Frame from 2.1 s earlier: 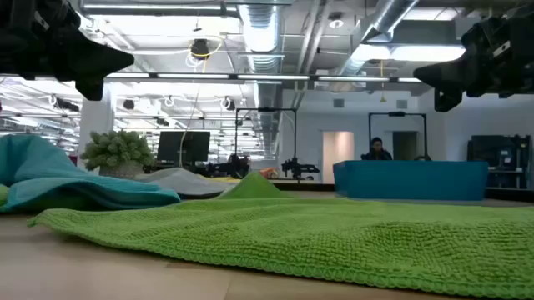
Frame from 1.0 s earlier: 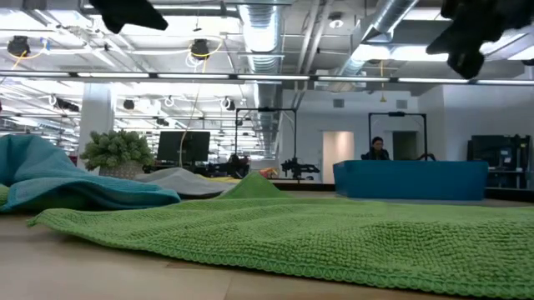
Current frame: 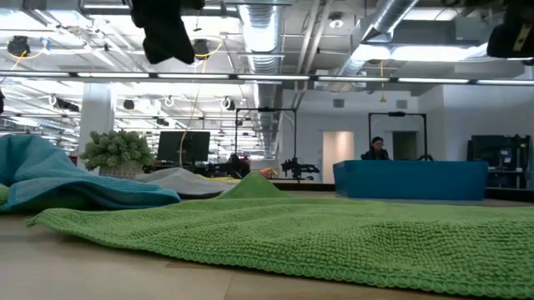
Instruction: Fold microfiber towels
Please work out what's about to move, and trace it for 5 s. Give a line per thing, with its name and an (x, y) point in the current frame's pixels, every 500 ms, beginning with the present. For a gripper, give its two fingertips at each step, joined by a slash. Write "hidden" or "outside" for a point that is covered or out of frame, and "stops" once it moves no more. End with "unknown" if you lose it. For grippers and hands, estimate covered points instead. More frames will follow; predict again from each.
robot's left gripper: (193, 66)/(193, 59) (202, 125)/(206, 107) (236, 145)/(238, 130) (247, 174)/(247, 161) (255, 174)/(256, 162) (254, 184)/(255, 174) (253, 180)/(253, 179) (246, 182)/(246, 182) stops

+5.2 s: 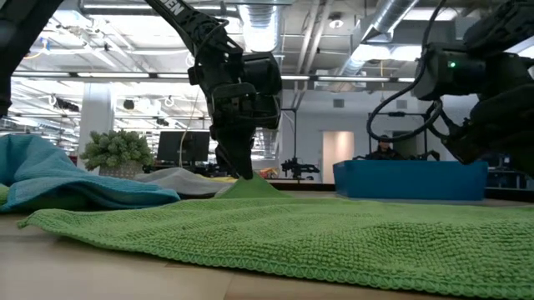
green microfiber towel: (340, 230) (341, 230) (345, 227) (350, 221) (355, 214) (359, 205) (360, 195) (360, 185) (358, 177) (356, 168) (352, 167)
robot's left gripper: (248, 180)/(248, 180) (248, 181)/(248, 181) (248, 182)/(248, 182) (252, 169)/(252, 169) (253, 158)/(253, 158) (242, 149)/(242, 149) (234, 130)/(234, 130) (214, 121)/(214, 121) (192, 110)/(192, 110) (168, 95)/(168, 95) (148, 84)/(148, 84)
robot's right gripper: outside outside outside (528, 192)/(528, 192) (508, 165)/(509, 165) (510, 152)/(510, 152) (522, 123)/(521, 123) outside outside outside outside

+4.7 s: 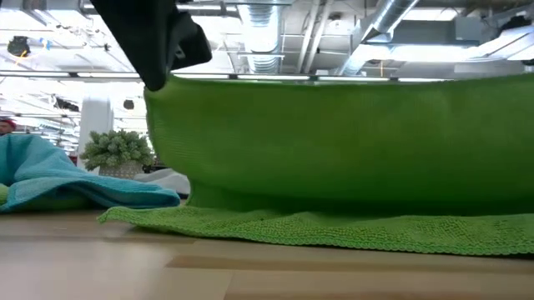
green microfiber towel: (355, 165) (350, 168) (346, 200) (346, 206) (341, 220) (338, 224) stops
robot's left gripper: (154, 89)/(154, 89) (140, 105)/(140, 105) (126, 160)/(126, 160) (132, 163)/(130, 162) (116, 170)/(87, 156) (121, 121)/(103, 100) (112, 79)/(105, 58) (91, 66)/(95, 42) (50, 51)/(58, 22) (19, 42)/(27, 10) (15, 41)/(24, 10)
robot's right gripper: outside outside outside outside outside outside (410, 8)/(389, 43) (314, 80)/(301, 99) (243, 127)/(233, 143) (223, 182)/(217, 195) (216, 173)/(210, 189)

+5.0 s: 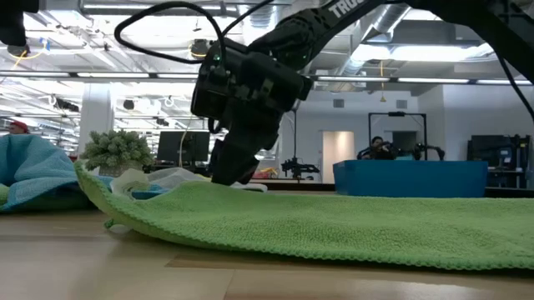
green microfiber towel: (338, 224) (335, 225) (335, 225) (335, 225) (335, 225) (335, 225) (335, 225) (315, 218) (310, 217) stops
teal microfiber towel: (60, 179) (60, 179) (60, 179) (60, 179) (60, 179) (60, 179) (60, 179) (60, 179) (60, 179) (67, 179) (75, 180)
green microfiber towel: (7, 196) (7, 196) (7, 196) (7, 196) (7, 196) (7, 196) (7, 196) (7, 196) (7, 196) (12, 198) (19, 201)
robot's left gripper: (15, 41)/(24, 10) (15, 41)/(24, 10) (15, 41)/(24, 10) (15, 41)/(23, 10) (14, 41)/(24, 10) (16, 23)/outside outside/(40, 80) (46, 173)/(80, 132) (77, 189)/(102, 156) (109, 217)/(132, 190) (126, 219)/(144, 198)
robot's right gripper: (216, 173)/(210, 189) (204, 182)/(197, 193) (215, 192)/(208, 203) (213, 199)/(207, 203) (209, 201)/(209, 201) (210, 200)/(210, 201) (211, 201)/(211, 201) (206, 167)/(206, 167) (204, 161)/(204, 161) (201, 159)/(201, 159) (199, 156)/(199, 156)

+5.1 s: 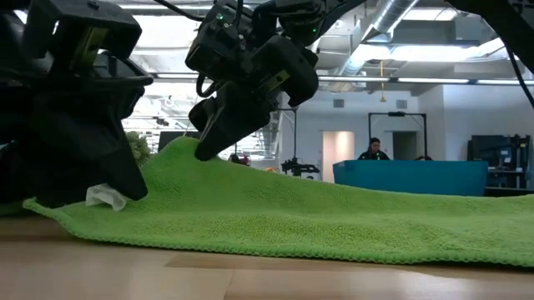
green microfiber towel: (307, 215) (296, 212) (286, 210) (280, 203) (300, 192) (320, 188) (350, 185) (366, 174) (402, 182) (459, 177) (486, 177)
robot's left gripper: (125, 219)/(138, 204) (120, 207)/(120, 206) (107, 186)/(107, 186) (132, 121)/(132, 121) (188, 79)/(188, 79) (220, 68)/(220, 68) (263, 50)/(263, 50) (282, 52)/(282, 52) (343, 58)/(343, 58) (459, 58)/(459, 58) (473, 72)/(473, 72)
robot's right gripper: (199, 156)/(199, 156) (198, 155)/(198, 155) (199, 154)/(199, 154) (215, 123)/(215, 123) (257, 136)/(257, 136) (281, 108)/(281, 109) (323, 111)/(323, 112) (350, 77)/(349, 78) (396, 83)/(396, 83) (482, 81)/(480, 81) (518, 90)/(516, 91)

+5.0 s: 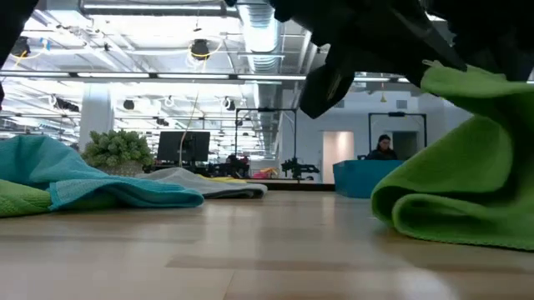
green microfiber towel: (486, 177) (497, 196) (502, 197) (506, 202) (509, 204) (510, 205) (511, 205) (513, 208) (514, 211) stops
robot's left gripper: (473, 72)/(473, 72) outside outside outside outside outside outside outside outside outside (521, 149)/outside
robot's right gripper: (518, 90)/(516, 91) outside outside outside outside outside outside outside outside outside outside

